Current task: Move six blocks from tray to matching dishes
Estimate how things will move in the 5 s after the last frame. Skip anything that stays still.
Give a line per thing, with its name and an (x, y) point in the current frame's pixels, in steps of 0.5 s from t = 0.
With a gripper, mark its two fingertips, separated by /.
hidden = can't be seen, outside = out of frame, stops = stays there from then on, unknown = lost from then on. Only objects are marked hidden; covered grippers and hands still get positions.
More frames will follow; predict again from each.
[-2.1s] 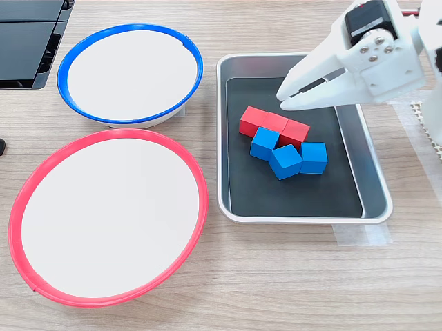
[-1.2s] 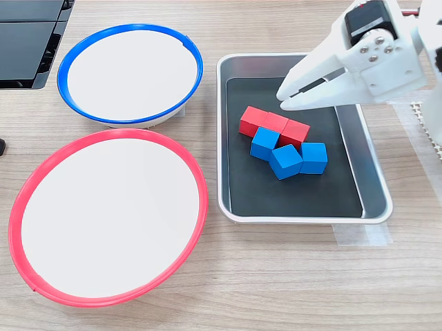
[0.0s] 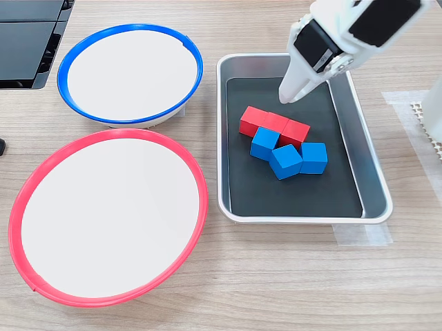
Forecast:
red block: (253, 122) (252, 123) (252, 123) (252, 124) (233, 132) (132, 201) (96, 223) stops
red block: (274, 128) (269, 150) (267, 157) (267, 157) (267, 157) (267, 157) (267, 157) (267, 157) (270, 158) (277, 159) (284, 160)
blue block: (264, 144) (253, 162) (249, 168) (249, 168) (249, 168) (249, 168) (249, 168) (249, 168) (248, 169) (246, 170) (244, 171)
blue block: (285, 162) (286, 165) (288, 169) (288, 169) (288, 169) (288, 169) (288, 169) (288, 169) (292, 171) (303, 177) (314, 182)
gripper: (287, 105)/(287, 105) (271, 137)/(271, 137) (276, 102)/(276, 102) (254, 112)/(242, 123) (247, 108)/(246, 109) (149, 201)/(127, 212) (260, 99)/(260, 100) (253, 139)/(254, 151) (246, 138)/(255, 156) (254, 158)/(265, 177) (250, 163)/(261, 181)

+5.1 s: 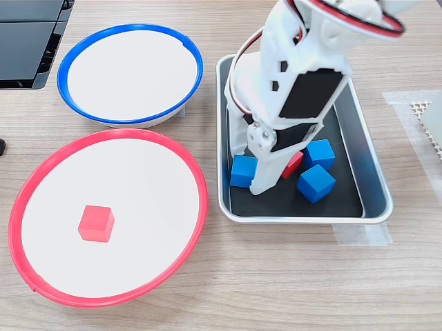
red block: (286, 160) (286, 160) (286, 160) (286, 160) (286, 160) (286, 160) (286, 160) (286, 160) (286, 160) (286, 160) (217, 170)
red block: hidden hidden (297, 136) (297, 136) (297, 136) (297, 136) (293, 128) (214, 179) (115, 246) stops
blue block: (244, 171) (206, 118) (169, 65) (134, 77) (120, 100) (120, 100) (120, 100) (120, 100) (120, 100) (120, 100) hidden
gripper: (241, 164)/(249, 182) (255, 157)/(255, 159) (179, 49)/(177, 50) (170, 61)/(161, 63) (308, 93)/(306, 103) (301, 120)/(300, 132) (296, 123)/(296, 133) (218, 98)/(217, 100) (173, 178)/(158, 189) (299, 116)/(285, 131) (293, 143)/(281, 159)

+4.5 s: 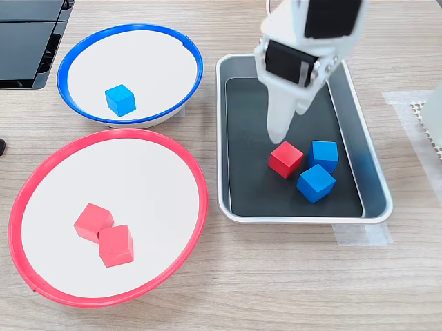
red block: (286, 160) (217, 170) (148, 179) (115, 190) (133, 201) stops
blue block: (323, 156) (323, 156) (323, 156) (323, 156) (323, 156) (323, 155) (320, 151) (317, 148) (250, 95) (171, 79) (142, 89)
gripper: (299, 116)/(285, 131) (293, 143)/(281, 159) (227, 122)/(225, 123) (120, 198)/(98, 207) (256, 122)/(256, 122) (331, 130)/(333, 145) (329, 132)/(332, 148) (319, 138)/(322, 154) (310, 101)/(310, 103) (161, 66)/(158, 67) (209, 68)/(207, 69)

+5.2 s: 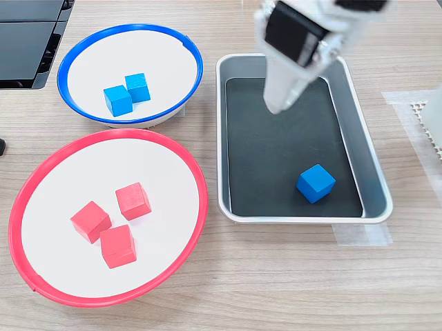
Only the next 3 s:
blue block: (316, 183) (316, 183) (316, 183) (225, 124) (133, 65) (118, 75) (118, 77)
gripper: (284, 114)/(284, 115) (329, 162)/(302, 179) (327, 175)/(310, 188) (227, 78)/(225, 78) (147, 74)/(129, 65) (161, 24)/(161, 24) (261, 107)/(261, 107)

